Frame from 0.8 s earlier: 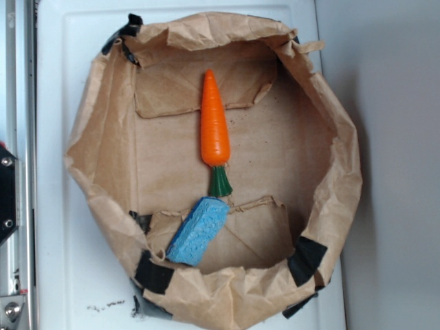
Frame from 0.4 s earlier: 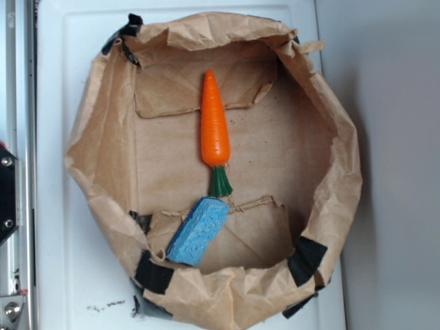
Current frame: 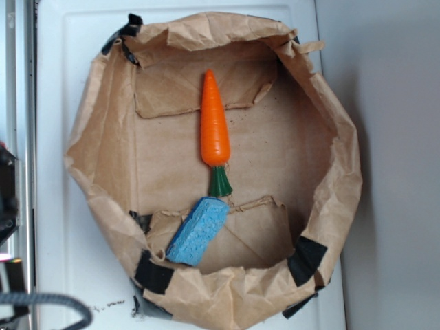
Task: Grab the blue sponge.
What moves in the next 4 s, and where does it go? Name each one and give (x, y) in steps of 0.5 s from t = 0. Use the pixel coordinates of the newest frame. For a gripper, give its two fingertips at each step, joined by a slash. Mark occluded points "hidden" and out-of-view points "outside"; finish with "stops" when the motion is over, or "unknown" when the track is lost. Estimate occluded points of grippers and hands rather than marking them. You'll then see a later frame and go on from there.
blue sponge: (198, 231) (198, 231) (198, 231) (198, 231) (198, 231) (198, 231) hidden hidden (225, 165)
black robot gripper: outside (58, 241)/(26, 167) (103, 243)/(80, 160) (149, 243)/(128, 152) (204, 231)/(176, 150) (221, 242)/(184, 179) (205, 247)/(173, 219) (221, 219)/(188, 191) (238, 191)/(202, 164)

